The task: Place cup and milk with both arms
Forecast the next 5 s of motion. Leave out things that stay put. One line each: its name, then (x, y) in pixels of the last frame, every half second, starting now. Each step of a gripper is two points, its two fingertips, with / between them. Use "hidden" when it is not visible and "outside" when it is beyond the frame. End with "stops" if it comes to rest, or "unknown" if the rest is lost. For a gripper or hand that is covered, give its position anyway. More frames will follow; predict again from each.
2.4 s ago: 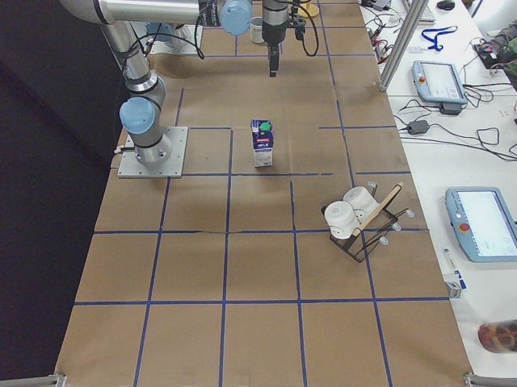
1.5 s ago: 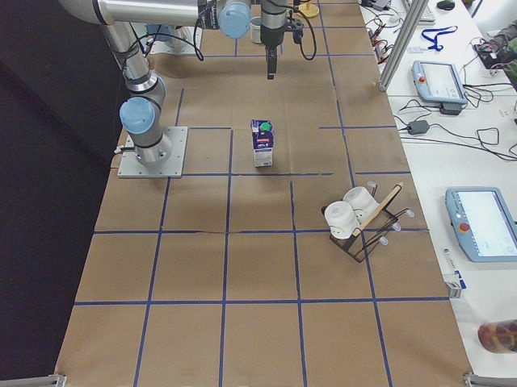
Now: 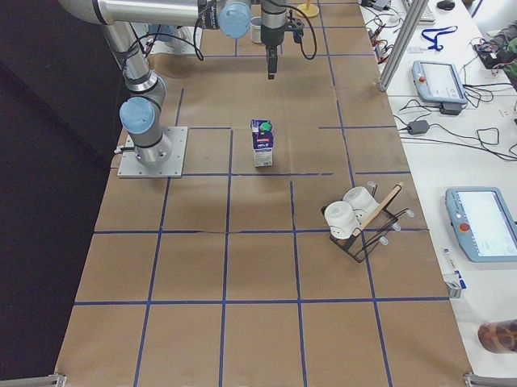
white mug: (258, 31) (258, 31) (258, 31) (258, 31) (258, 31) hidden hidden hidden hidden hidden (316, 46)
robot's left gripper: outside/(283, 8) outside/(272, 3) outside/(265, 3) (263, 2)/(261, 12) (261, 9)/(259, 18) (259, 14)/(258, 22) (258, 19)/(258, 24) (259, 21)/(259, 21) (266, 13)/(266, 14) (283, 15)/(283, 16) (311, 32)/(311, 32)

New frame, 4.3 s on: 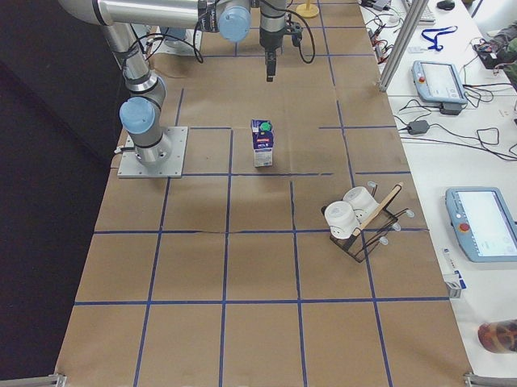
white mug: hidden hidden (317, 51) (320, 66) (319, 72) stops
robot's left gripper: (275, 13)/(275, 13) (301, 23)/(301, 24) (321, 44)/(321, 44) (322, 58)/(322, 58) (315, 61)/(315, 61) (313, 61)/(314, 62) (315, 52)/(317, 60) (311, 12)/(312, 23) outside/(282, 8) (273, 2)/(273, 13) (273, 1)/(273, 12)
robot's right gripper: (269, 65)/(269, 81) (269, 65)/(269, 81) (268, 66)/(269, 82) (268, 67)/(268, 83) (268, 67)/(268, 83) (268, 67)/(269, 83) (268, 67)/(269, 83) (268, 67)/(268, 83) (270, 70)/(272, 86) (271, 95)/(274, 113) (266, 112)/(270, 131)

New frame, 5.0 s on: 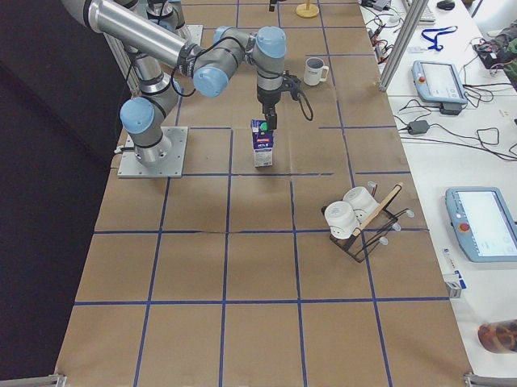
blue and white milk carton: (263, 143) (263, 143) (263, 144) (263, 144) (274, 133) (290, 115) (314, 85) (316, 80) (318, 76) stops
robot's left gripper: (273, 1)/(273, 12) (272, 1)/(272, 12) (271, 1)/(271, 12) outside/(271, 9) outside/(272, 3) stops
robot's right gripper: (266, 113)/(270, 131) (262, 120)/(265, 138) (261, 122)/(264, 140) (263, 128)/(263, 137) (272, 120)/(273, 127) (291, 95)/(293, 102) (319, 64)/(320, 71) (331, 54)/(332, 60) (324, 59)/(325, 64) (325, 56)/(326, 67) (326, 48)/(328, 61)

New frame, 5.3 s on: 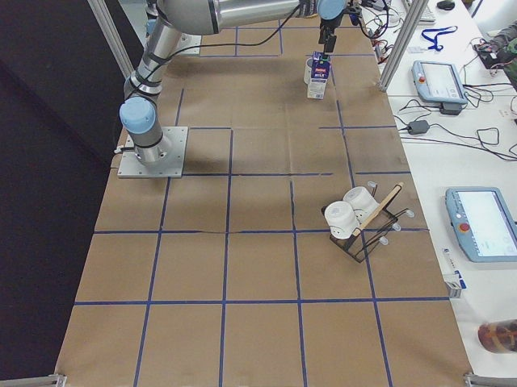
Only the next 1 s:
robot's right gripper: (316, 47)/(319, 61) (280, 57)/(281, 73) (269, 60)/(268, 76)

